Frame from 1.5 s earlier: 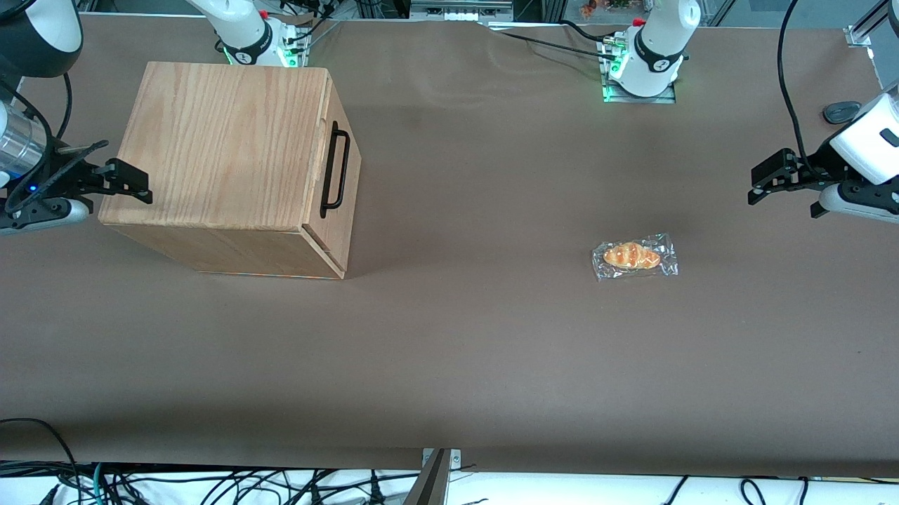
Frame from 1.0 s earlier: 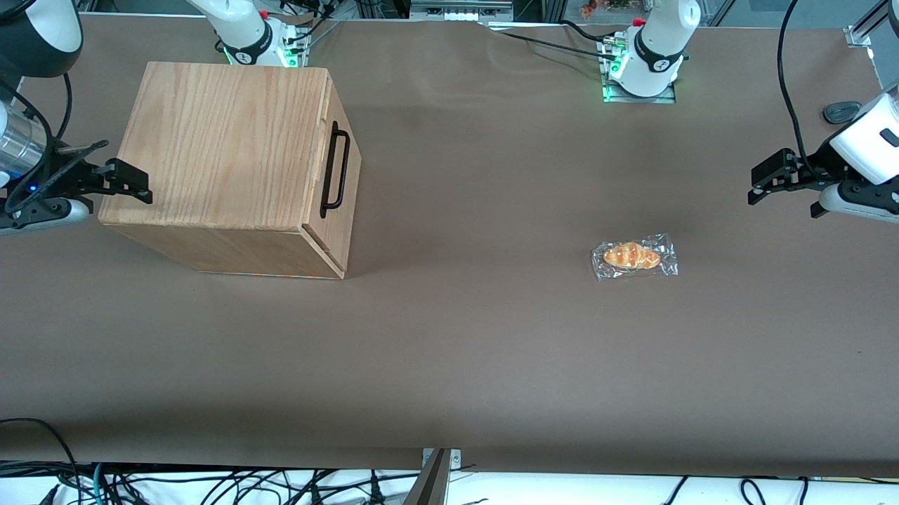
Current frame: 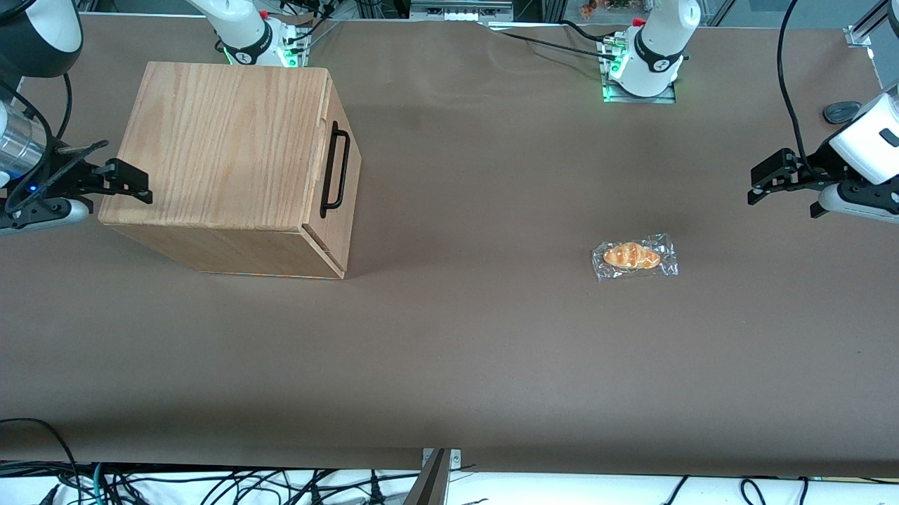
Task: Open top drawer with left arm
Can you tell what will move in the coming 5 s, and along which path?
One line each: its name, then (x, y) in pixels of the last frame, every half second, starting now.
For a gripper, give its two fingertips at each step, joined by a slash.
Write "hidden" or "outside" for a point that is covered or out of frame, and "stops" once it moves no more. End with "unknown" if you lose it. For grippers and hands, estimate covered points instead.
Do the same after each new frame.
gripper: (752, 199)/(811, 211) (752, 199)/(810, 211) (751, 199)/(810, 211) (746, 200)/(804, 212) (671, 211)/(723, 223) (524, 186)/(569, 201) (427, 181)/(471, 190) (373, 161)/(417, 169) (349, 147)/(393, 154) (337, 155)/(380, 160) (329, 158)/(372, 165)

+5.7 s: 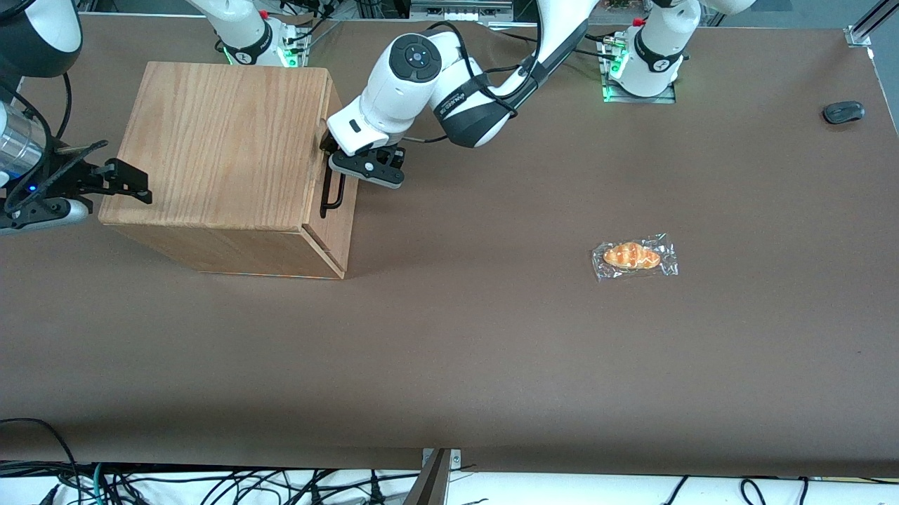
wooden top drawer with black handle: (253, 164) (253, 164) (253, 164) (253, 164) (255, 164) (258, 164) (260, 165) (262, 166) (268, 166) (281, 172) (286, 173)
gripper: (332, 160)/(374, 172) (334, 162)/(376, 175) (335, 162)/(376, 175) (336, 162)/(376, 175) (339, 164)/(361, 171) (343, 166)/(352, 169) (345, 166)/(354, 169) (348, 167)/(358, 170) (351, 166)/(362, 170) (369, 182)/(380, 186) (371, 184)/(382, 187)

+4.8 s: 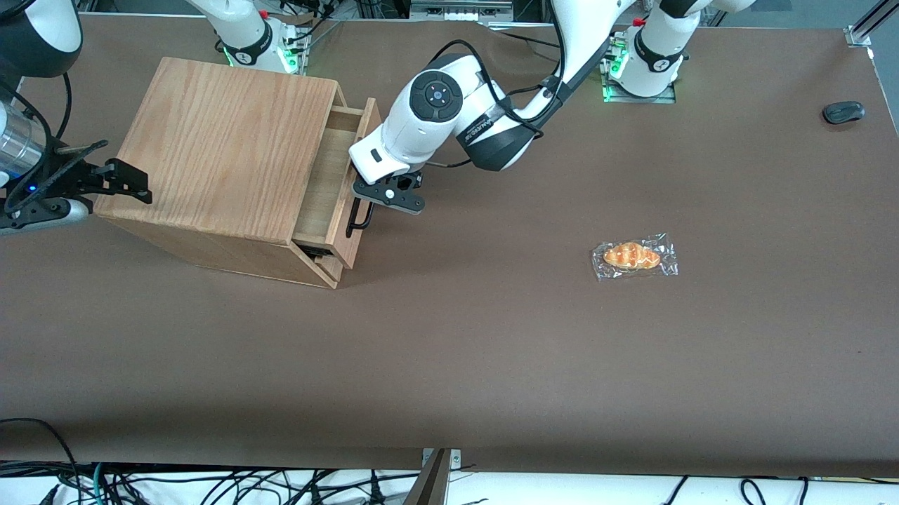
wooden top drawer with black handle: (285, 173) (287, 173) (290, 174) (296, 177) (302, 179) (306, 181) (310, 182) stops
gripper: (371, 184)/(382, 187) (373, 184)/(384, 187) (375, 184)/(386, 188) (388, 195)/(398, 199) (390, 195)/(401, 199) (392, 196)/(403, 200) (395, 197)/(410, 202) (397, 203)/(431, 213) (398, 203)/(431, 212) (398, 204)/(434, 213) (419, 207)/(459, 215)

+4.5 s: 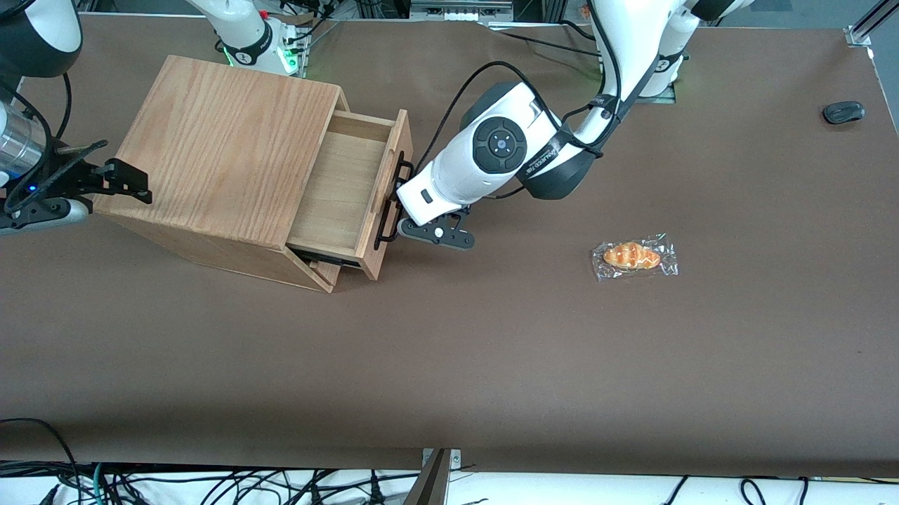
gripper: (398, 204)/(433, 213) (417, 207)/(455, 215) (482, 227)/(527, 233) (579, 261)/(623, 268) (646, 271)/(689, 280) (727, 236)/(775, 250) (747, 166)/(802, 182) (739, 169)/(794, 182) (749, 174)/(808, 185) stops

